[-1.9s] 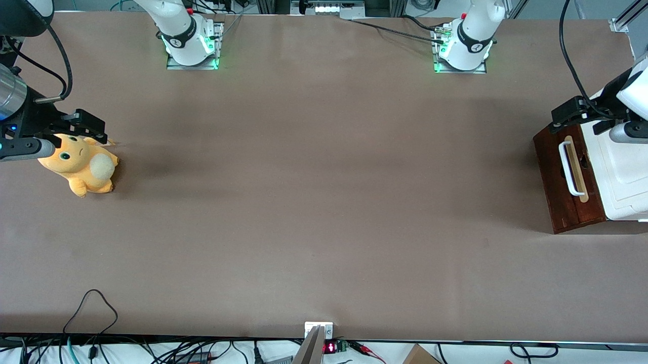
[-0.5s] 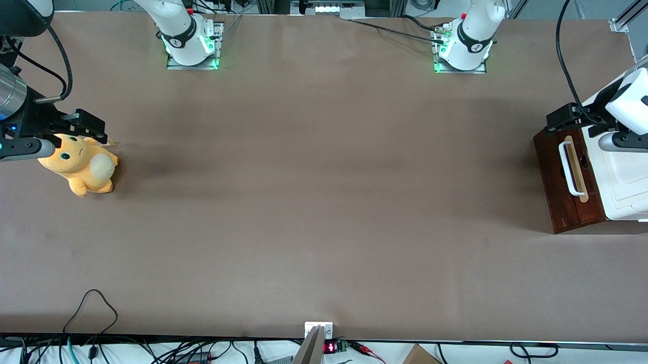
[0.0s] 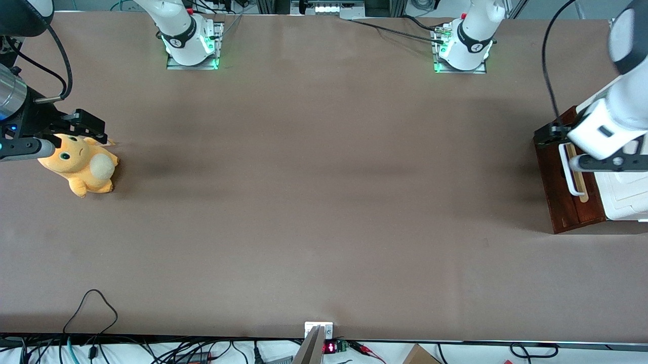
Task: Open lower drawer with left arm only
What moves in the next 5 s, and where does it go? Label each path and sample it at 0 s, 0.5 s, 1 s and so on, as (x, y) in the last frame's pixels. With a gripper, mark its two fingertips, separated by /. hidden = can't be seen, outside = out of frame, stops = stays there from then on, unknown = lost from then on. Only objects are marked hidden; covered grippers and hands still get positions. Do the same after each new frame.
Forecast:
gripper: (540, 145)/(583, 144) (543, 153)/(587, 150) (537, 158)/(576, 157) (552, 160)/(585, 155) (547, 160)/(574, 154) (548, 165)/(571, 161) (550, 166)/(573, 163) (552, 165)/(575, 163) (554, 164)/(576, 162) (557, 165)/(579, 163) (560, 164)/(580, 162)

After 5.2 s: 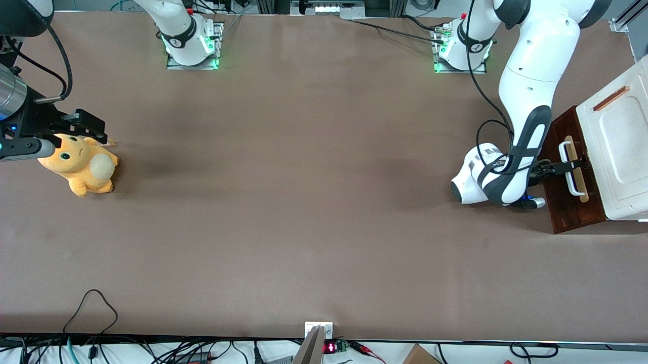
wooden drawer with white handle: (599, 168) (599, 168) (599, 168) (599, 168) (599, 168) (598, 168) (598, 168) (594, 168) (590, 168) (585, 168) (580, 168)
gripper: (562, 164)/(580, 162) (565, 163)/(580, 161) (566, 163)/(580, 161) (568, 163)/(577, 162) (570, 162)/(577, 162) (571, 162)/(577, 162) (570, 163)/(576, 162) (567, 164)/(573, 163) (561, 164)/(566, 163) (556, 164)/(561, 163) (551, 163)/(556, 162)

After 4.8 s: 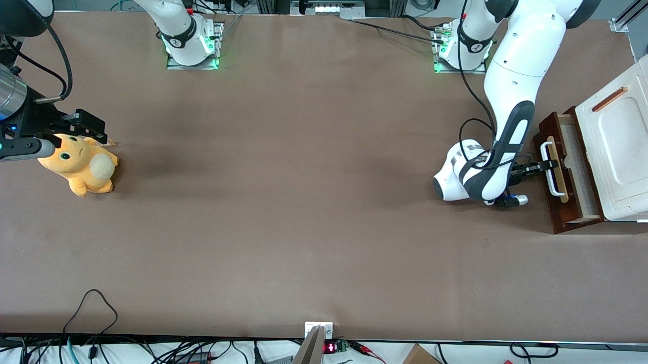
wooden drawer with white handle: (582, 168) (578, 168) (572, 168) (570, 168) stops
gripper: (553, 163)/(558, 162) (548, 163)/(553, 162) (541, 163)/(546, 162) (539, 163)/(544, 162) (538, 163)/(542, 162) (535, 163)/(540, 162) (534, 163)/(538, 162) (531, 161)/(536, 160) (511, 158)/(528, 154) (507, 159)/(528, 155) (520, 157)/(553, 156)

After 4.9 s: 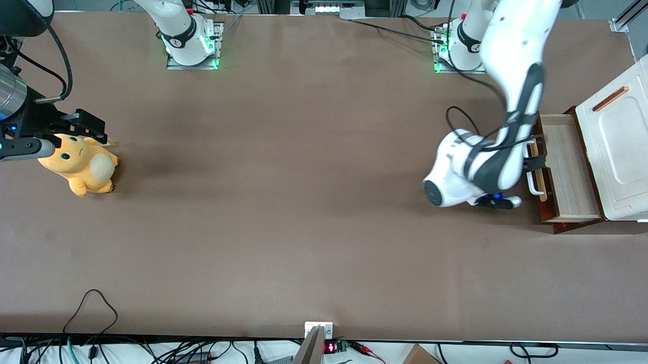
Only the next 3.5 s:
gripper: (514, 159)/(543, 157) (542, 153)/(584, 151) (548, 153)/(593, 148) (541, 160)/(581, 155) (531, 151)/(571, 150) (526, 142)/(564, 143) (534, 134)/(574, 135) (539, 135)/(580, 136)

